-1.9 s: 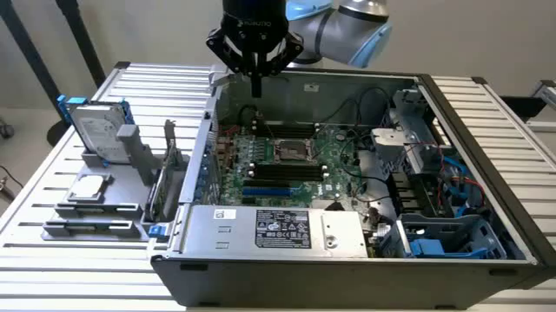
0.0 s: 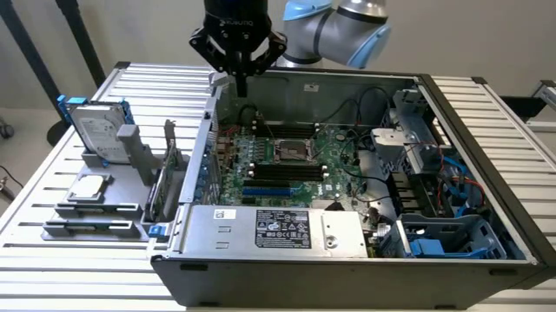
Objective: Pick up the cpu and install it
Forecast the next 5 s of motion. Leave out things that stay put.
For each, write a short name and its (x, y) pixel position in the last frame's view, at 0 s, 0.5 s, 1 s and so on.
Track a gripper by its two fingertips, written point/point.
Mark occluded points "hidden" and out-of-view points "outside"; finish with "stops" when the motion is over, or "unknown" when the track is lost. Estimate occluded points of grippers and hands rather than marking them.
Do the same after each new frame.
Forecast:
gripper: (242, 94)/(242, 94) (227, 94)/(227, 94) (212, 94)/(212, 94) (197, 94)/(197, 94) (182, 95)/(182, 95) (167, 97)/(167, 97) (152, 98)/(151, 98) (136, 100)/(136, 100) (121, 101)/(120, 101) (106, 103)/(105, 103) (91, 104)/(90, 104)

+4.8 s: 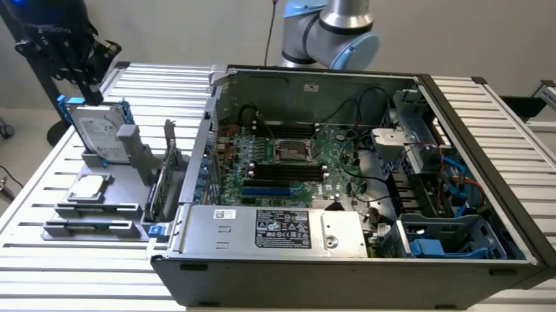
gripper: (96, 103)/(96, 103) (82, 105)/(82, 105) (68, 107)/(68, 107) (55, 109)/(55, 109) (53, 109)/(53, 109) (53, 109)/(53, 109) (53, 109)/(53, 109) (60, 110)/(47, 109) (66, 110)/(40, 108) (70, 113)/(38, 111) (72, 120)/(40, 117)

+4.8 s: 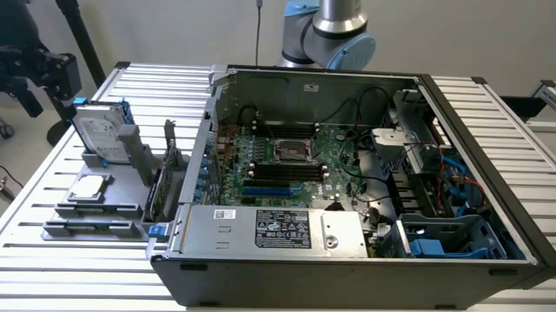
gripper: (71, 117)/(40, 115) (73, 123)/(41, 121) (75, 128)/(43, 127) (77, 133)/(46, 132) (80, 137)/(48, 136) (82, 140)/(51, 140) (85, 144)/(54, 144) (87, 148)/(56, 149) (88, 153)/(58, 154) (90, 158)/(59, 159) (93, 163)/(58, 163)

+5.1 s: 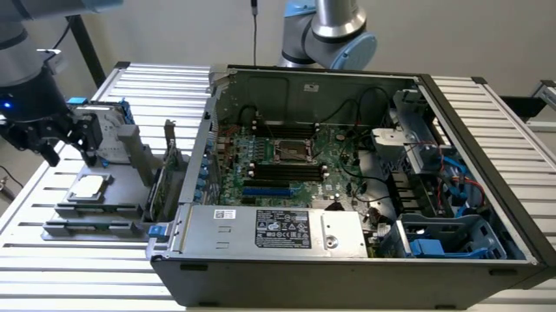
gripper: (93, 164)/(58, 164) (94, 168)/(60, 169) (96, 172)/(63, 172) (98, 176)/(65, 176) (99, 178)/(66, 177) (99, 179)/(67, 178) (101, 181)/(69, 180) (103, 184)/(71, 183) stops

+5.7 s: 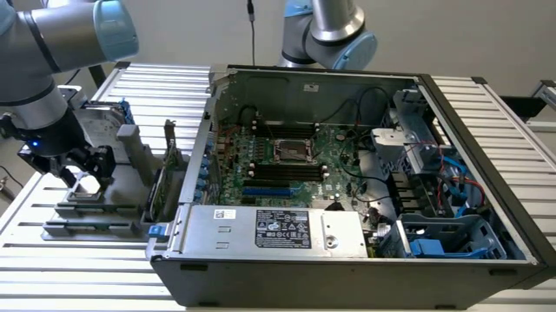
silver square CPU: (88, 187) (88, 187) (88, 187) (88, 187) (88, 187) (88, 187) (88, 187) (87, 184) (85, 181) (84, 178) (80, 169)
gripper: (106, 186)/(75, 185) (105, 186)/(75, 185) (106, 187)/(75, 186) (106, 187)/(75, 186) (105, 188)/(77, 187) (104, 188)/(78, 187) (103, 188)/(79, 187) (103, 188)/(79, 187) (102, 185)/(77, 185) (98, 179)/(73, 179) (92, 171)/(67, 171)

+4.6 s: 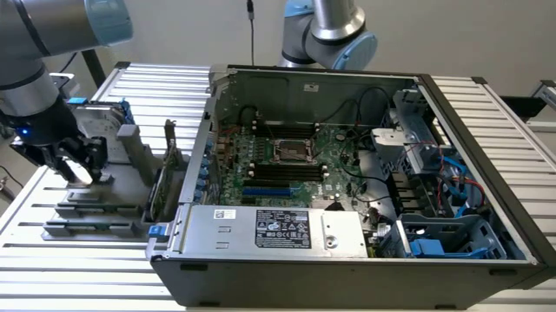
silver square CPU: (83, 177) (79, 167) (75, 158) (70, 149) (68, 139) (74, 130) (80, 121) (88, 112) (100, 102) (114, 99) (126, 98)
gripper: (97, 178)/(72, 177) (92, 170)/(65, 169) (87, 162)/(60, 161) (84, 153)/(55, 152) (84, 143)/(55, 143) (89, 133)/(58, 133) (97, 123)/(65, 122) (106, 113)/(74, 112) (118, 105)/(85, 104) (132, 102)/(98, 101) (147, 101)/(114, 100)

